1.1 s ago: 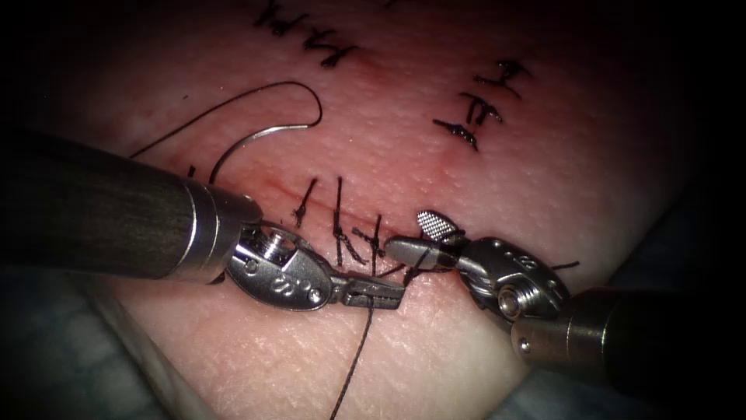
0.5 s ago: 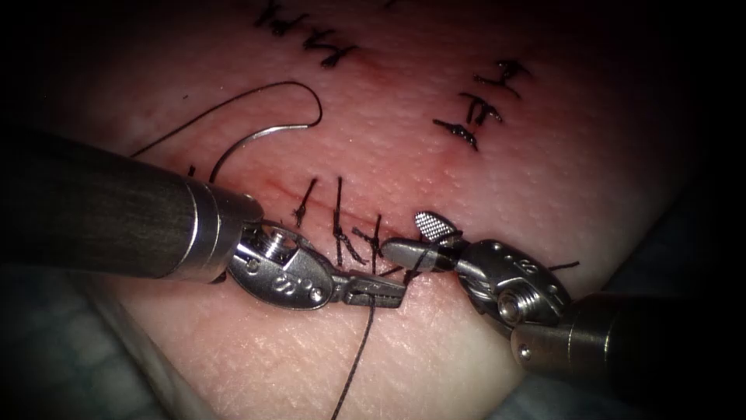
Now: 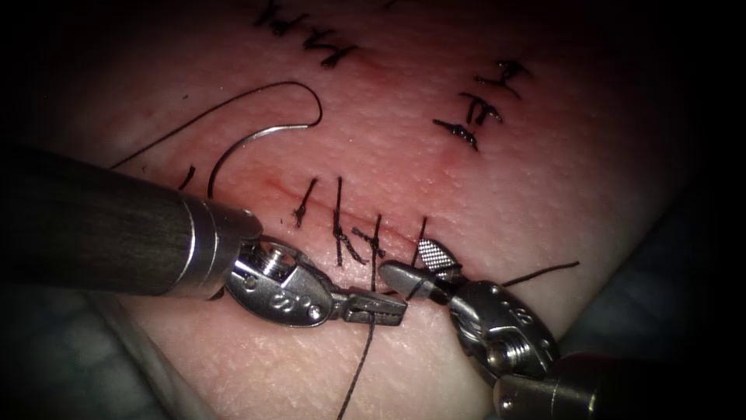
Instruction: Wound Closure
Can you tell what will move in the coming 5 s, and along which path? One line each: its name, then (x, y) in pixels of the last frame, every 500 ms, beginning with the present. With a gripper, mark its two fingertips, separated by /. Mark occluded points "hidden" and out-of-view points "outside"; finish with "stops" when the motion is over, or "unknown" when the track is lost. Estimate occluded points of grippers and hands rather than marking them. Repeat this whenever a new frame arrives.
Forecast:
black suture thread: (371, 327) (373, 334) (377, 338) (381, 340) (384, 344) (375, 325) (382, 285) (418, 252) (444, 227) (459, 213) (470, 209)
left gripper: (407, 307)/(400, 322) (408, 325)/(401, 340) (411, 338)/(403, 355) (414, 344)/(405, 360) (413, 355)/(405, 371) (405, 330)/(399, 346) (414, 266)/(410, 282) (462, 192)/(460, 207) (501, 130)/(499, 144) (533, 93)/(531, 107) (560, 77)/(557, 91)
right gripper: (379, 270)/(421, 241) (386, 283)/(429, 262) (406, 282)/(442, 270) (410, 276)/(441, 267) (418, 272)/(437, 266) (425, 277)/(432, 274) (423, 284)/(429, 281) (414, 291)/(420, 288) (395, 301)/(400, 297) (383, 305)/(388, 300) (380, 304)/(384, 299)

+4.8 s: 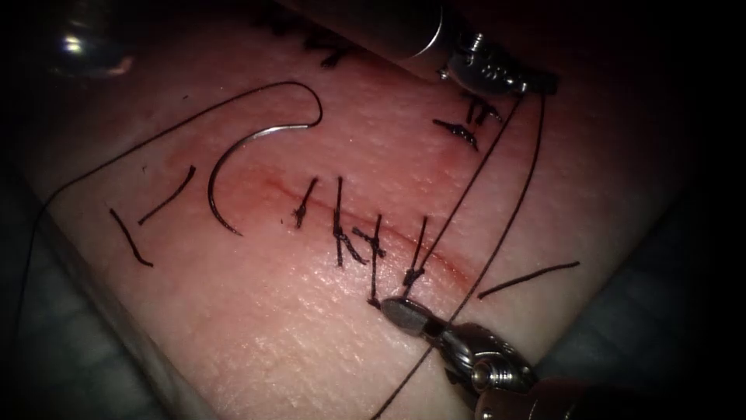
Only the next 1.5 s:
left gripper: (557, 78)/(555, 92) (563, 75)/(561, 88) (570, 72)/(567, 84) (576, 69)/(572, 81)

